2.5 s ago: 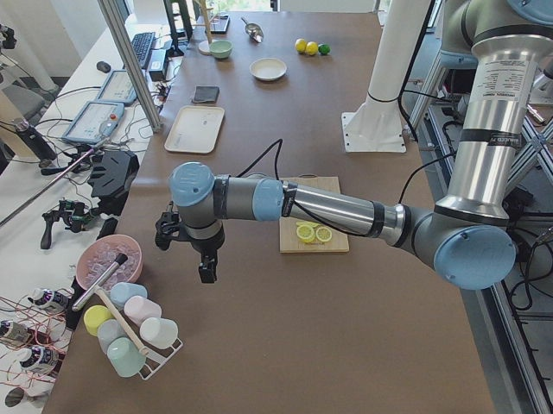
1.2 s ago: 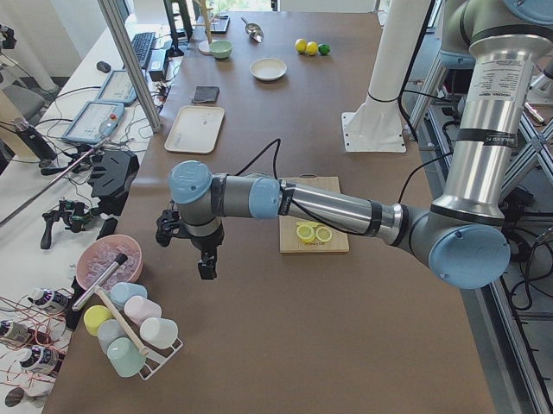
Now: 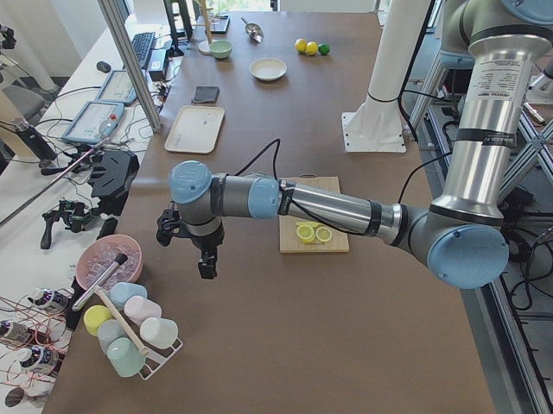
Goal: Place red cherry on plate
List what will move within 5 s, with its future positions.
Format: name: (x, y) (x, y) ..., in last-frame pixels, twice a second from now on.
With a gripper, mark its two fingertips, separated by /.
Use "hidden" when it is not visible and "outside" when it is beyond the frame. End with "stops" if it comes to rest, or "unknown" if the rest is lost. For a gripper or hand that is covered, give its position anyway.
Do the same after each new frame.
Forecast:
cream round plate: (268, 69) (268, 69) (268, 69) (268, 69) (268, 69) (268, 69) (268, 69) (269, 71) (269, 75) (263, 83) (257, 91)
robot's left gripper: (213, 275)/(219, 246) (213, 273)/(219, 244) (213, 274)/(219, 245) (211, 272)/(217, 242) (204, 267)/(212, 238) (201, 265)/(207, 235) (200, 264)/(206, 234) (199, 263)/(205, 234) (196, 262)/(203, 232) (186, 253)/(195, 224) (171, 239)/(179, 210)
robot's right gripper: (271, 11)/(273, 6) (270, 12)/(271, 6) (270, 12)/(270, 6) (265, 21)/(264, 16) (258, 42)/(256, 36) (259, 64)/(258, 59) (265, 65)/(264, 61) (267, 67)/(266, 66) (264, 67)/(264, 67) (252, 67)/(252, 67) (251, 82)/(251, 82)

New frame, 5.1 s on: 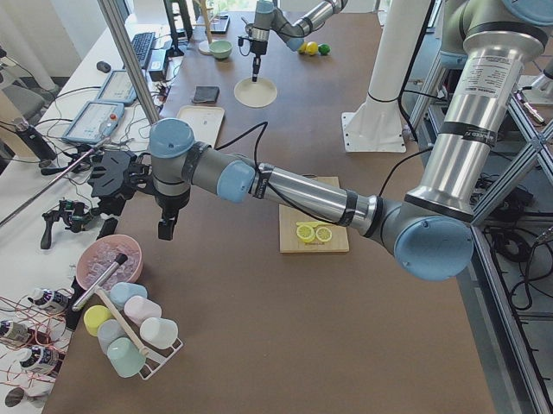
cream round plate: (256, 92) (258, 106) (261, 119) (261, 126) (259, 128) stops
robot's left gripper: (169, 238)/(178, 210) (166, 239)/(175, 210) (169, 236)/(170, 207) (176, 230)/(175, 202) (204, 208)/(204, 182) (237, 188)/(236, 165) (268, 173)/(268, 155) (276, 178)/(278, 161) (279, 191)/(281, 175) (285, 196)/(288, 181) (289, 197)/(292, 185)
robot's right gripper: (252, 84)/(252, 84) (265, 103)/(265, 103) (265, 114)/(265, 114) (258, 114)/(259, 114) (256, 114)/(258, 109) (252, 104)/(256, 98) (249, 89)/(252, 82) (248, 83)/(252, 77) stops

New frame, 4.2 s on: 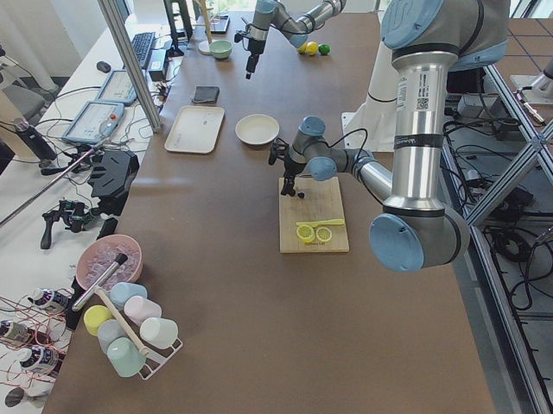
dark red cherry: (292, 192) (292, 192) (292, 192) (285, 182) (273, 163) (260, 144) (258, 133) (258, 123) (257, 127) (256, 132) (256, 132)
dark red cherry: (301, 195) (301, 195) (301, 195) (294, 185) (281, 167) (268, 149) (265, 137) (265, 126) (264, 129) stops
robot's left gripper: (283, 195)/(285, 179) (288, 197)/(290, 183) (289, 197)/(291, 186) (289, 193)/(290, 190) (280, 180)/(281, 178) (259, 150)/(259, 149) (253, 129)/(253, 128) (257, 122)/(257, 121) (256, 126)/(257, 123) (254, 130)/(254, 115) (236, 137)/(238, 121)
robot's right gripper: (247, 82)/(251, 76) (246, 82)/(250, 76) (245, 81)/(250, 75) (245, 81)/(250, 75) (246, 80)/(250, 74) (246, 80)/(250, 74) (246, 80)/(251, 74) (246, 79)/(250, 74) (247, 77)/(251, 72) (246, 76)/(250, 71) (243, 66)/(247, 60)

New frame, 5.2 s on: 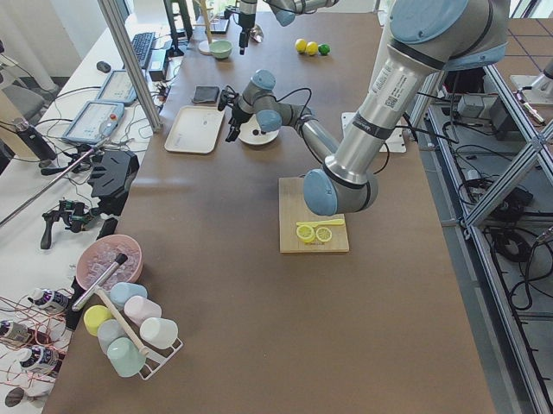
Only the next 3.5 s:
robot's left gripper: (228, 142)/(231, 126) (209, 151)/(212, 134) (200, 184)/(205, 167) (190, 234)/(201, 212) (194, 272)/(207, 244) (205, 296)/(216, 266) (203, 299)/(212, 267) (200, 294)/(209, 262)
robot's right gripper: (241, 58)/(244, 51) (243, 38)/(243, 29) (260, 21)/(258, 13) (274, 12)/(272, 4) (279, 9)/(278, 1) (284, 9)/(282, 2) (276, 7)/outside (271, 6)/outside

